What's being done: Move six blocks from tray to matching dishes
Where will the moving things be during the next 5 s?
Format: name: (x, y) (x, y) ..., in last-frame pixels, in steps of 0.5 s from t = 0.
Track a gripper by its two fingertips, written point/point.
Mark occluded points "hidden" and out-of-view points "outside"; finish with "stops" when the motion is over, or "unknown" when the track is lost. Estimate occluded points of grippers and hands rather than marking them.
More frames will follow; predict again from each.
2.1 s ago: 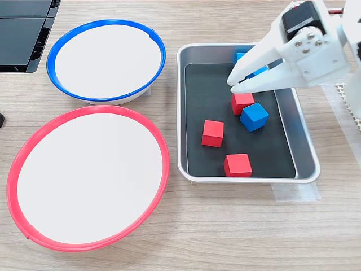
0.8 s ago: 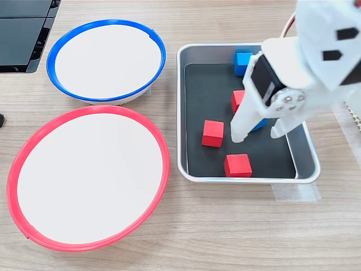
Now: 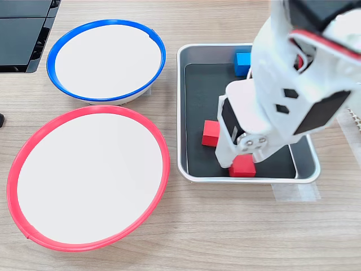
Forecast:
red block: (241, 165) (182, 103) (148, 129) (113, 156) (79, 183) (79, 183) (78, 182) (75, 176) stops
red block: (213, 133) (213, 133) (213, 133) (213, 133) (213, 133) (197, 134) (112, 146) (102, 184) stops
blue block: hidden (254, 117) (254, 117) (254, 117) (254, 117) (254, 117) (254, 117) (254, 117) (255, 117) (219, 96) (158, 61)
gripper: (249, 165)/(236, 168) (179, 104)/(177, 104) (122, 159)/(90, 160) (226, 99)/(223, 99) (234, 122)/(212, 121) (221, 129)/(218, 129) (121, 168)/(108, 167) (231, 96)/(230, 96) (276, 98)/(256, 107) (268, 115)/(254, 122) (183, 67)/(182, 67)

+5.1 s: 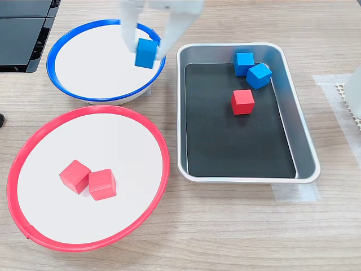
red block: (102, 184) (102, 184) (102, 184) (102, 184) (102, 184) (99, 187) (96, 190) stops
red block: (243, 102) (243, 102) (243, 102) (238, 100) (148, 140) (122, 163) (120, 173) stops
blue block: (146, 54) (96, 63) (96, 63) (96, 63) (96, 63) (96, 63) (96, 63) (96, 63) (96, 63) (93, 63) (93, 64)
blue block: (259, 76) (259, 76) (259, 76) (259, 76) (259, 76) (259, 76) (259, 76) (260, 76) (226, 58) (147, 56) (118, 67)
gripper: (154, 65)/(152, 65) (162, 64)/(156, 63) (249, 85)/(232, 89) (247, 102)/(242, 104) (140, 131)/(139, 131) (208, 93)/(206, 93) (271, 52)/(260, 57) (263, 63)/(252, 69) (240, 55)/(239, 56) (132, 51)/(126, 49) (222, 40)/(222, 40)

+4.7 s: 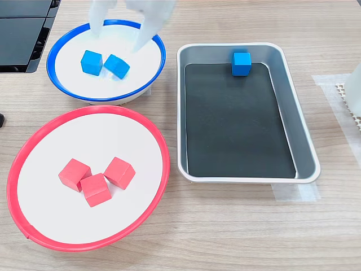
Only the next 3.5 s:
blue block: (91, 63) (94, 65) (94, 65) (94, 65) (93, 67) (92, 70) stops
blue block: (241, 64) (241, 64) (241, 64) (225, 60) (178, 59) (124, 59) (103, 59) (103, 59)
gripper: (137, 60)/(118, 53) (247, 51)/(235, 49) (254, 62)/(238, 62) (234, 62)/(233, 62) (137, 60)/(130, 58) (129, 46)/(127, 45) (220, 56)/(220, 56) (240, 72)/(240, 72)

